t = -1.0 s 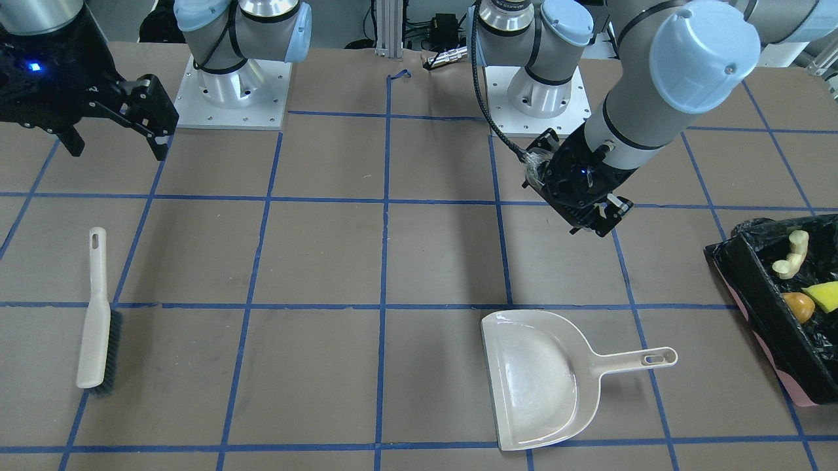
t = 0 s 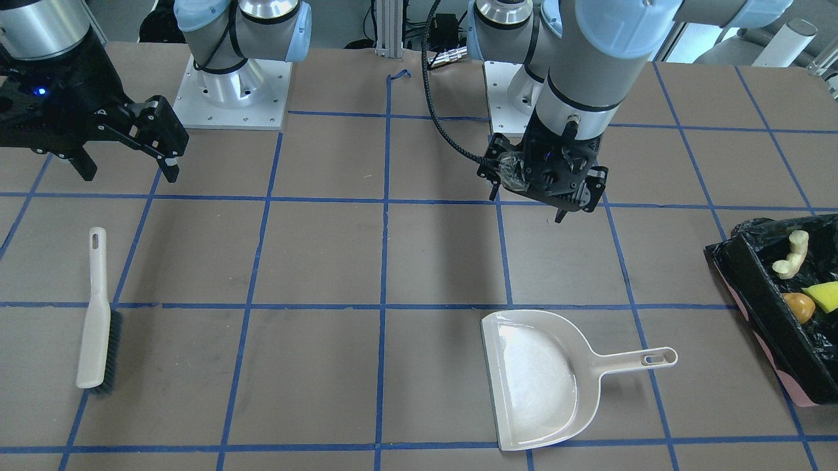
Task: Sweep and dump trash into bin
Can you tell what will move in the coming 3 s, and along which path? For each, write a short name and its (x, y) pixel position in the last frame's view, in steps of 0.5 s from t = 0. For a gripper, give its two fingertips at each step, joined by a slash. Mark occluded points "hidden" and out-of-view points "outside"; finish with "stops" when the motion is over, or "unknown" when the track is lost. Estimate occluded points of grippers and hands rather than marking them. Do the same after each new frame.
robot's left gripper: (554, 217)/(495, 197) (564, 178)/(500, 167) stops

